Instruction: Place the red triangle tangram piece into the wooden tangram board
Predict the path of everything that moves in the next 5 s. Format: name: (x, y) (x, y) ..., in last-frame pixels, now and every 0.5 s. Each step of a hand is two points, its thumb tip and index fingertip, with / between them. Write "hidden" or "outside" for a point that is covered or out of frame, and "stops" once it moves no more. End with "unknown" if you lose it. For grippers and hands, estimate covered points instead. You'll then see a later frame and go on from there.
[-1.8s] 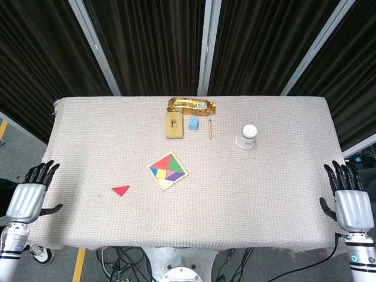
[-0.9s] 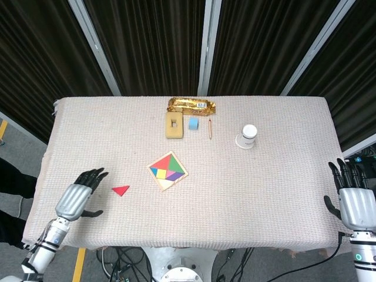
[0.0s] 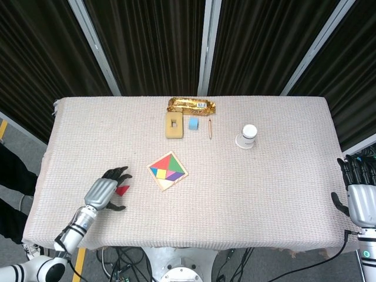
red triangle tangram piece: (121, 190) (121, 190) (121, 190) (121, 190) (121, 190) (121, 190) (121, 190) (122, 188) (131, 184) (150, 184) (159, 185)
left robot hand: (125, 207)/(132, 177) (122, 203)/(127, 179) (122, 199)/(125, 180) (122, 198)/(125, 183) (123, 197)/(125, 184) (123, 197)/(125, 185) (123, 197)/(124, 185) (124, 195)/(125, 184) (132, 192)/(133, 180) (150, 191)/(153, 180) (159, 192)/(162, 182)

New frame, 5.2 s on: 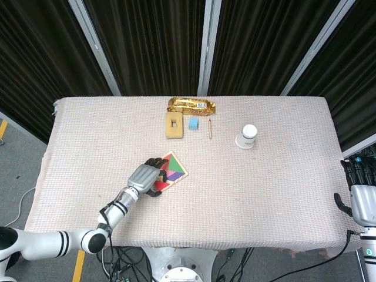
left robot hand: (161, 192)/(164, 182) (163, 188)/(166, 178) (164, 187)/(166, 177) (165, 187)/(167, 177) (167, 188)/(169, 177) (168, 188)/(169, 177) (168, 188)/(169, 177) (169, 186)/(171, 174) (171, 186)/(176, 165) (173, 186)/(180, 156) (174, 185)/(180, 155)
right robot hand: (335, 193)/(341, 160) (337, 194)/(343, 160) (337, 194)/(344, 160) (338, 193)/(344, 160) (339, 193)/(345, 160) (339, 194)/(346, 160) (339, 194)/(346, 160) (340, 194)/(346, 160) (340, 193)/(346, 160) (341, 194)/(348, 161) (343, 195)/(350, 161)

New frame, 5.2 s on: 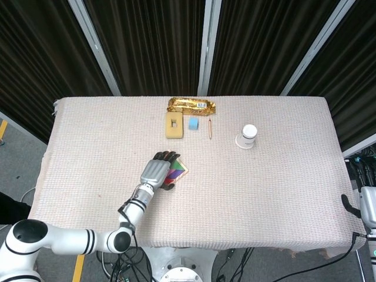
left robot hand: (174, 184)/(180, 155) (175, 184)/(180, 155) (176, 182)/(180, 153) (175, 180)/(179, 151) (176, 179)/(180, 150) (168, 178)/(172, 149) (158, 178)/(162, 149) (158, 179)/(162, 150) (161, 179)/(166, 150) (164, 175)/(168, 146) (167, 174)/(172, 144)

